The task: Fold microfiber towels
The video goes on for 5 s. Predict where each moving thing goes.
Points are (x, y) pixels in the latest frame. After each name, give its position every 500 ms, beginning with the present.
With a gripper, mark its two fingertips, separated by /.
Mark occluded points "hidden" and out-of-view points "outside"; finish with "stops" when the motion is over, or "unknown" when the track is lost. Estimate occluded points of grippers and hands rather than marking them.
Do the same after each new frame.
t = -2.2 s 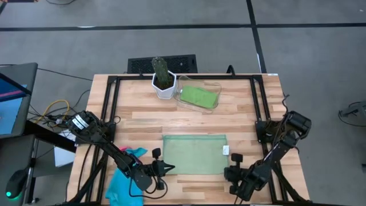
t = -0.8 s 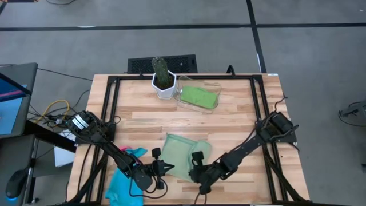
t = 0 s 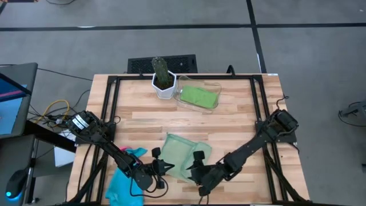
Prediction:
robot's left gripper: (175, 166)/(175, 166) (179, 163)/(179, 163) (178, 155)/(178, 155) (178, 154)/(178, 154) (178, 154)/(178, 154) (179, 151)/(179, 151) (179, 151)/(179, 151) (179, 151)/(179, 151) (179, 151)/(179, 151) (180, 152)/(180, 152) (188, 167)/(188, 167)
robot's right gripper: (188, 178)/(187, 170) (186, 173)/(186, 168) (183, 179)/(183, 176) (182, 178)/(183, 173) (183, 172)/(184, 168) (186, 182)/(186, 179) (184, 174)/(184, 171) (186, 178)/(186, 175) (188, 184)/(188, 182) (188, 191)/(188, 189) (196, 189)/(196, 186)

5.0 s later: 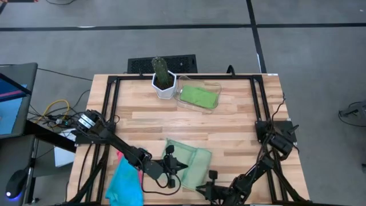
robot's left gripper: (188, 167)/(188, 167) (196, 179)/(196, 179) (190, 184)/(190, 184) (188, 185)/(188, 185) (188, 184)/(188, 184) (188, 184)/(188, 184) (188, 184)/(188, 184) (188, 184)/(188, 184) (188, 184)/(188, 184) (189, 182)/(189, 182) (190, 179)/(190, 179)
robot's right gripper: (196, 189)/(196, 186) (196, 194)/(195, 191) (196, 194)/(196, 191) (200, 165)/(201, 162) (198, 162)/(199, 160) (195, 156)/(196, 154) (192, 158)/(193, 155) (190, 164)/(191, 162) (201, 152)/(201, 152) (197, 165)/(197, 165) (192, 184)/(192, 184)

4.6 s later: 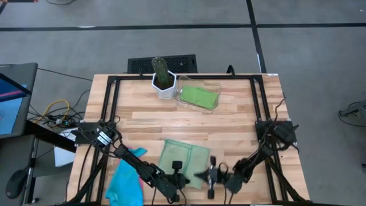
robot's left gripper: (190, 180)/(190, 180) (191, 178)/(191, 178) (183, 174)/(183, 174) (171, 176)/(171, 176) (171, 177)/(171, 177) (165, 177)/(165, 177) (161, 171)/(163, 175) (158, 168)/(160, 172) (159, 173)/(160, 179) (159, 171)/(160, 178) (161, 177)/(161, 178)
robot's right gripper: (194, 176)/(194, 175) (192, 184)/(192, 183) (192, 184)/(192, 183) (185, 176)/(185, 174) (182, 180)/(183, 179) (184, 182)/(184, 181) (184, 182)/(184, 181) (184, 182)/(184, 181) (184, 181)/(184, 180) (184, 181)/(184, 180) (182, 184)/(182, 184)

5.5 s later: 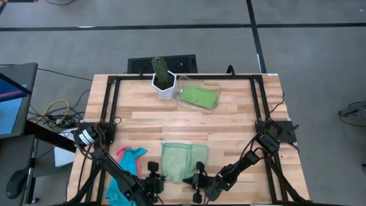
pale green microfiber towel: (184, 163) (186, 163) (189, 164) (190, 164) (190, 165) (190, 166) stops
robot's left gripper: (166, 177)/(166, 178) (180, 171)/(180, 172) (189, 176)/(189, 176) (189, 175)/(189, 175) (192, 175)/(192, 175) (196, 181)/(196, 181) (197, 180)/(197, 180) (198, 181)/(198, 181) (200, 183)/(200, 184) (204, 181)/(202, 187) (194, 174)/(190, 180)
robot's right gripper: (185, 182)/(185, 181) (185, 182)/(186, 181) (185, 184)/(185, 183) (196, 179)/(196, 177) (191, 173)/(191, 172) (191, 173)/(191, 172) (191, 174)/(192, 173) (200, 182)/(201, 178) stops

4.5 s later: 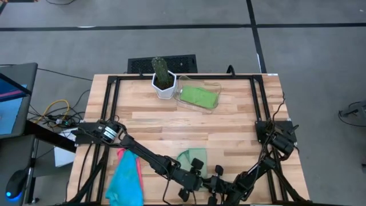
robot's left gripper: (204, 181)/(202, 187) (194, 174)/(190, 180) (174, 170)/(171, 176) (170, 158)/(172, 164) (172, 162)/(174, 168) (172, 160)/(175, 166) (172, 164)/(175, 169) (174, 171)/(175, 174) (186, 169)/(186, 169) (195, 160)/(195, 160) (198, 162)/(199, 166)

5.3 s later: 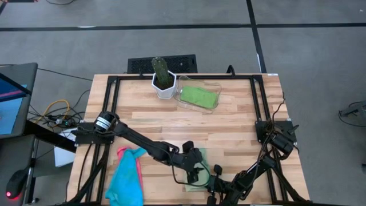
robot's left gripper: (202, 160)/(204, 169) (196, 167)/(196, 178) (190, 168)/(191, 179) (190, 167)/(191, 178) (194, 166)/(195, 176) (193, 161)/(195, 171) (201, 158)/(201, 168) (201, 161)/(200, 165) (203, 163)/(203, 168) (201, 164)/(201, 164) (202, 162)/(202, 163)
robot's right gripper: (199, 183)/(200, 180) (204, 192)/(204, 189) (213, 187)/(214, 184) (199, 199)/(200, 195) (204, 194)/(204, 191) (203, 196)/(203, 192) (199, 187)/(199, 184) (200, 188)/(200, 185) (200, 188)/(201, 185) (201, 192)/(202, 189) (198, 195)/(198, 194)

